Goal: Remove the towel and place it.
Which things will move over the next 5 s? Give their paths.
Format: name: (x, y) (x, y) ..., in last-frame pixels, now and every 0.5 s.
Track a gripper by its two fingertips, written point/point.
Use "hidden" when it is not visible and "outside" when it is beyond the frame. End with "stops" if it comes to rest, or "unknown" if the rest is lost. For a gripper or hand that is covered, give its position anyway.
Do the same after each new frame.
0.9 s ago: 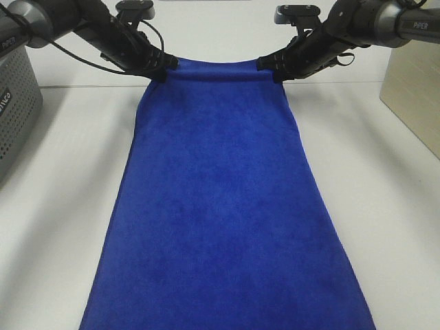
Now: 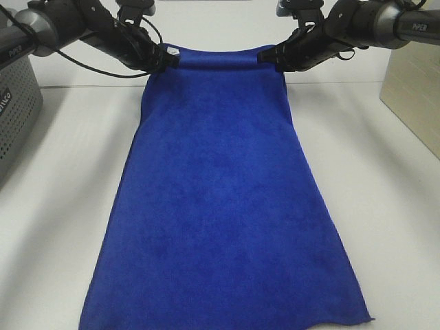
left gripper: (179, 59)/(177, 65) (179, 72)/(177, 78) (179, 76)/(177, 81) (178, 79)/(175, 85) (176, 76)/(173, 81) (175, 76)/(170, 83) (174, 77)/(167, 85) stops
right gripper: (258, 56)/(260, 61) (257, 63)/(259, 68) (257, 72)/(259, 78) (257, 78)/(260, 84) (257, 76)/(260, 83) (264, 77)/(269, 85) (273, 79)/(279, 87) (279, 78)/(287, 89) (272, 81)/(280, 91) (275, 85)/(283, 94) (282, 84)/(289, 93)

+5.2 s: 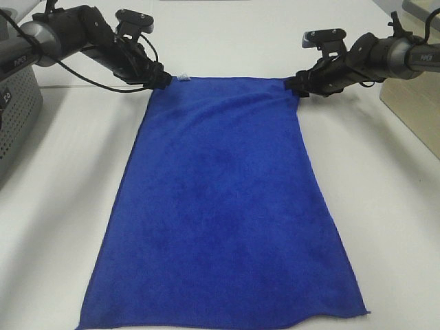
right gripper: (285, 82)/(291, 91) (283, 41)/(282, 64) outside outside outside outside outside outside outside outside outside

